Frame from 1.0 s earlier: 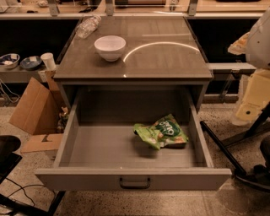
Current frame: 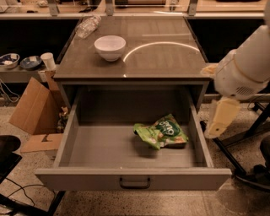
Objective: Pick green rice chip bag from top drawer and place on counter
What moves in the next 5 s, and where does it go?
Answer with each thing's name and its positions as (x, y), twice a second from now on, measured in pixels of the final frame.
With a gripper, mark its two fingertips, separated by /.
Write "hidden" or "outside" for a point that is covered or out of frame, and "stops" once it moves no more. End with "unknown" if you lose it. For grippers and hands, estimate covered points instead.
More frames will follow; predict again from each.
green rice chip bag: (161, 132) (161, 132) (161, 132) (161, 133) (161, 134) (165, 127) (170, 120) (178, 104) (191, 70) (200, 42) (202, 22)
robot gripper with yellow fingers: (201, 72)/(209, 136) (180, 85)/(190, 141) (159, 98)/(171, 146) (156, 114)/(166, 146) (154, 126)/(161, 139) (159, 120)/(165, 131) (164, 114)/(168, 123) (171, 98)/(175, 106) (183, 62)/(186, 71) (193, 35)/(196, 43) (195, 15)/(199, 23)

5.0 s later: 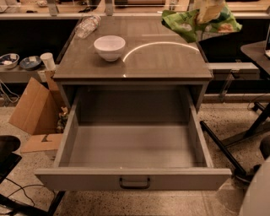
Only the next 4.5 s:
green rice chip bag: (202, 22) (198, 20) (190, 14) (175, 21) (170, 28) (170, 37) (170, 46) stops
robot gripper with yellow fingers: (195, 15)/(199, 23) (193, 14)/(196, 22) (186, 10)/(189, 16) (172, 15)/(175, 22) (168, 15)/(171, 24) (168, 11)/(171, 25) (168, 8)/(171, 26) (170, 6)/(175, 28) (172, 3)/(180, 30) (181, 0)/(189, 17)

